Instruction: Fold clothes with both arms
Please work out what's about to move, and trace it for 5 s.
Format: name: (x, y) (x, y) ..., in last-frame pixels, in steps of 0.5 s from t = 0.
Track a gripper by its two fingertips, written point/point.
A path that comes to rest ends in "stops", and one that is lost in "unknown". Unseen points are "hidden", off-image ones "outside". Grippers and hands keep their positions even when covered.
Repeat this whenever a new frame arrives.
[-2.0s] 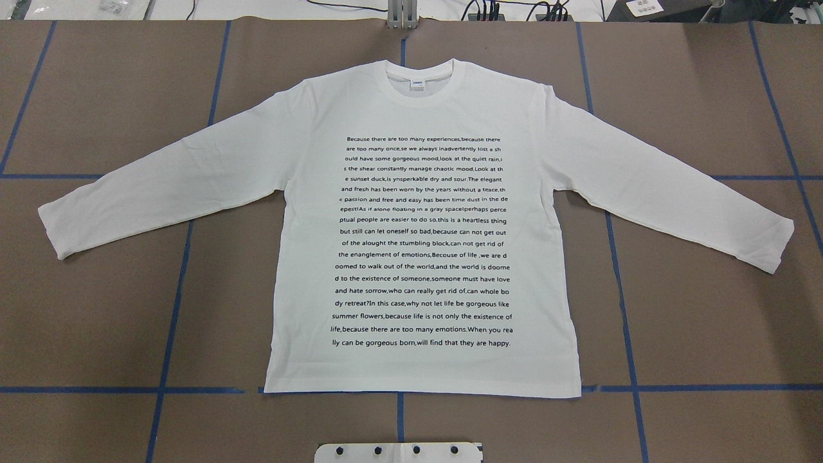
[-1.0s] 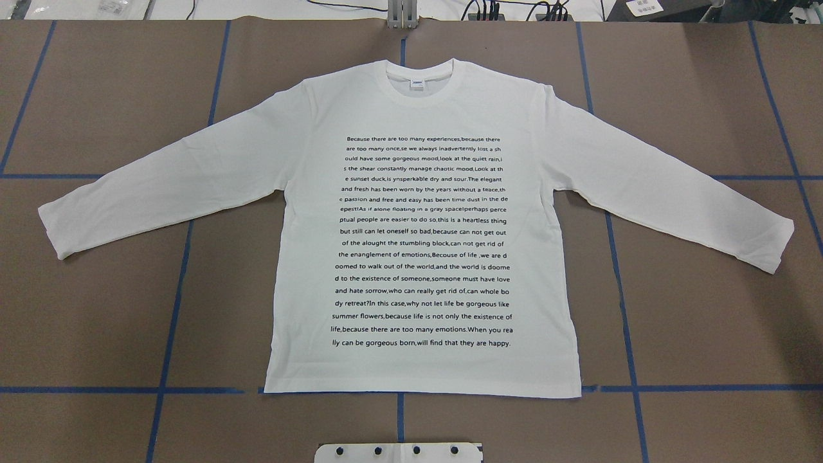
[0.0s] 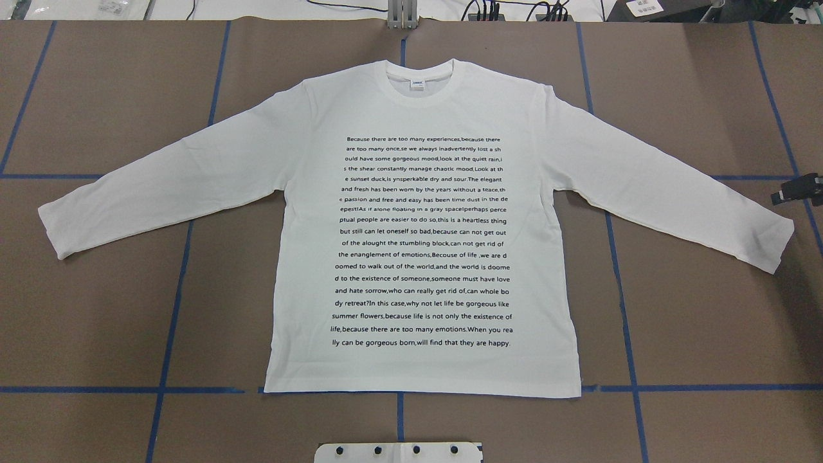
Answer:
white long-sleeved printed shirt: (419, 221) (419, 221) (419, 221) (419, 221) (419, 221) (419, 221) (418, 219) (412, 218) (396, 219) (388, 222) (386, 223)
robot's right gripper: (775, 200)/(812, 201) (769, 215)/(807, 215) (770, 221)/(804, 221) (771, 223)/(799, 224) (775, 220)/(781, 220) (769, 204)/(770, 204) (763, 163)/(764, 163) (714, 101)/(716, 101) (596, 68)/(598, 68) (459, 53)/(460, 53) (373, 96)/(374, 96)

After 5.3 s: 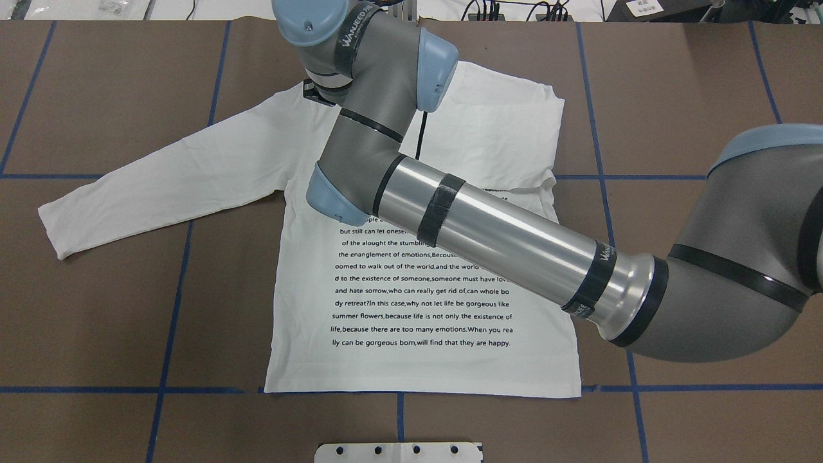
robot's left gripper: outside outside outside outside outside outside/(15, 190) (10, 216)/(53, 228) (23, 232)/(63, 244) (44, 238)/(82, 252) (53, 240)/(85, 252) (65, 246)/(76, 251)
robot's right gripper: (352, 107)/(353, 107) (322, 100)/(336, 101) (305, 92)/(355, 93) (342, 61)/(396, 56) (410, 51)/(463, 50) (523, 74)/(573, 67) (618, 97)/(665, 88) (659, 123)/(705, 112) (665, 126)/(712, 115) stops

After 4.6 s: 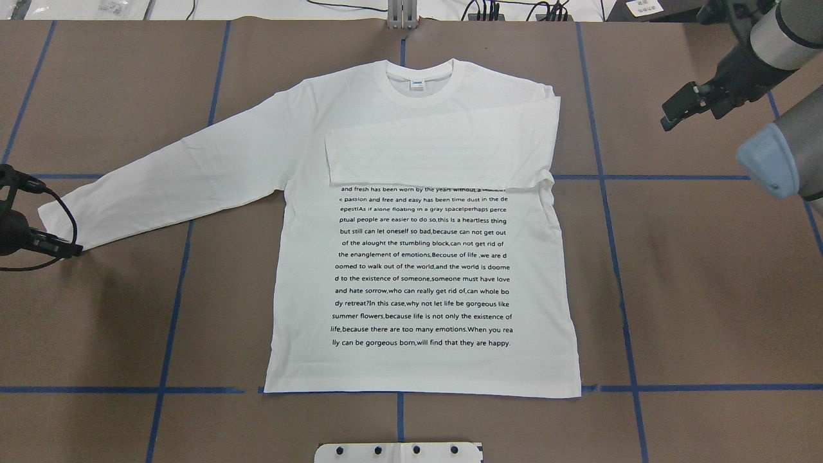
white long-sleeved printed shirt: (385, 224) (385, 224) (385, 224) (388, 224) (397, 223) (407, 224) (413, 227) (418, 230) stops
robot's left gripper: (59, 243)/(81, 252) (65, 247)/(76, 251) (71, 245)/(72, 245) (77, 208)/(78, 208) (127, 133)/(129, 133) (195, 62)/(197, 62) (310, 48)/(311, 48) (422, 100)/(424, 100) (467, 158)/(475, 157) (462, 178)/(500, 175) (385, 161)/(436, 167)
robot's right gripper: (665, 126)/(712, 115) (665, 126)/(712, 115) (664, 126)/(711, 115) (701, 129)/(748, 117) (802, 139)/outside outside outside outside outside outside (793, 144)/outside

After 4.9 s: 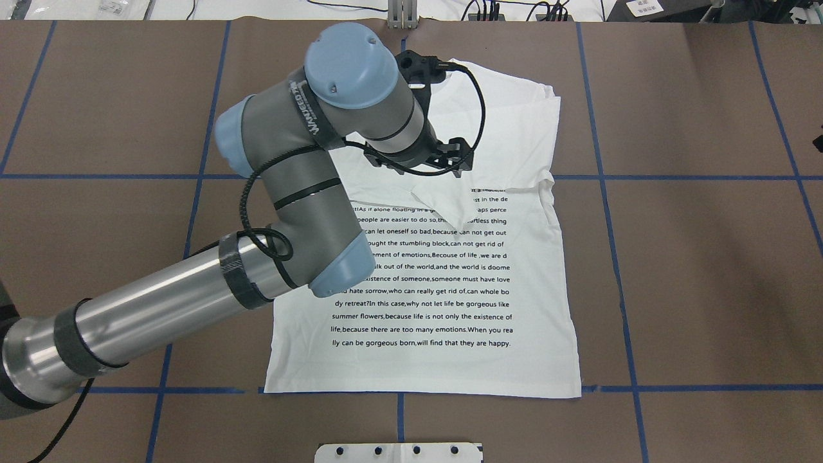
robot's left gripper: (404, 168)/(455, 171) (299, 128)/(347, 141) (211, 91)/(253, 112) (159, 77)/(198, 102) stops
robot's right gripper: (816, 147)/outside (673, 143)/(725, 131) (535, 168)/(586, 155) (445, 170)/(493, 158) (404, 177)/(444, 168) (405, 187)/(436, 179) (405, 188)/(435, 181) (405, 193)/(431, 187) (408, 194)/(429, 189) stops

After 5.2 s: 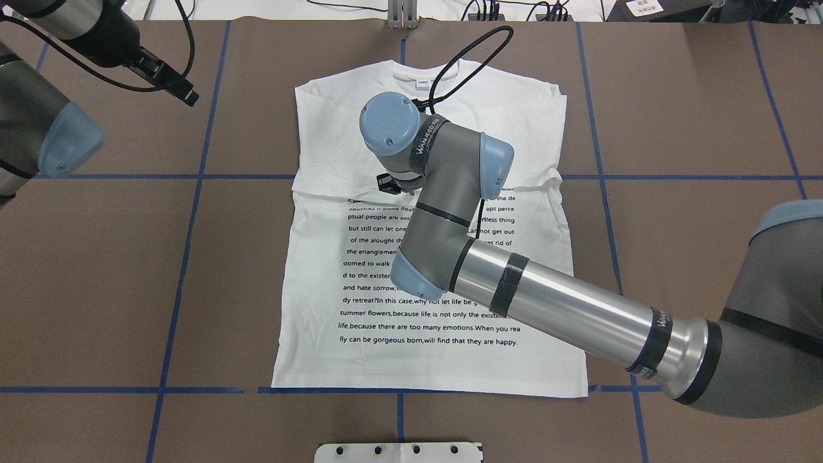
robot's left gripper: (156, 76)/(194, 101) (157, 77)/(195, 102) (158, 77)/(196, 102) (158, 78)/(196, 102) (158, 78)/(196, 103) (158, 78)/(196, 103) (158, 78)/(196, 103) (152, 91)/(195, 110) (152, 161)/(197, 172) (187, 248)/(230, 251) (235, 321)/(277, 318)
robot's right gripper: (414, 191)/(432, 186) (420, 192)/(438, 188) (424, 190)/(435, 188) (437, 184)/(438, 184) (478, 171)/(479, 171) (516, 162)/(517, 161) (520, 163)/(529, 160) (502, 167)/(546, 155) (527, 223)/(579, 219) (528, 297)/(579, 300) (541, 332)/(589, 336)

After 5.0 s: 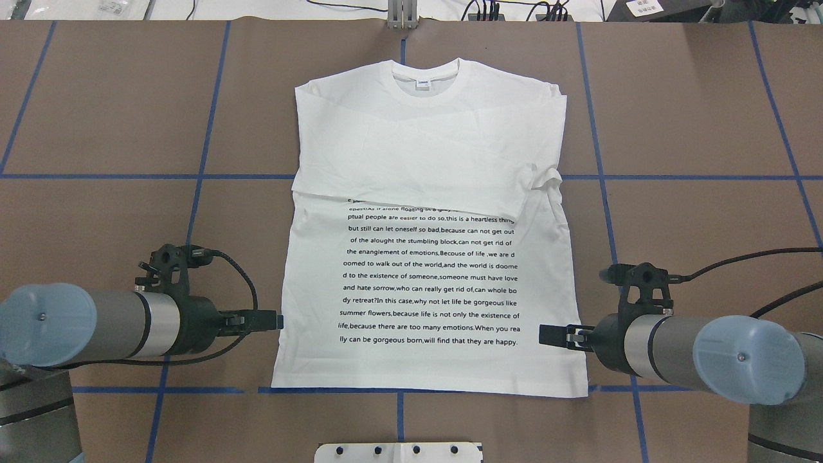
robot's left gripper: (238, 324)/(281, 321) (262, 356)/(301, 353) (265, 373)/(302, 371) (266, 379)/(303, 378) (274, 380)/(301, 379) (287, 375)/(294, 375) (291, 372)/(293, 372) (298, 370)/(299, 370) stops
robot's right gripper: (541, 332)/(590, 336) (543, 334)/(591, 338) (542, 334)/(591, 338) (542, 335)/(591, 339) (542, 335)/(590, 339) (542, 337)/(590, 340) (544, 342)/(592, 345) (557, 355)/(602, 360) (556, 368)/(597, 376) (561, 378)/(593, 386) (563, 388)/(592, 394)

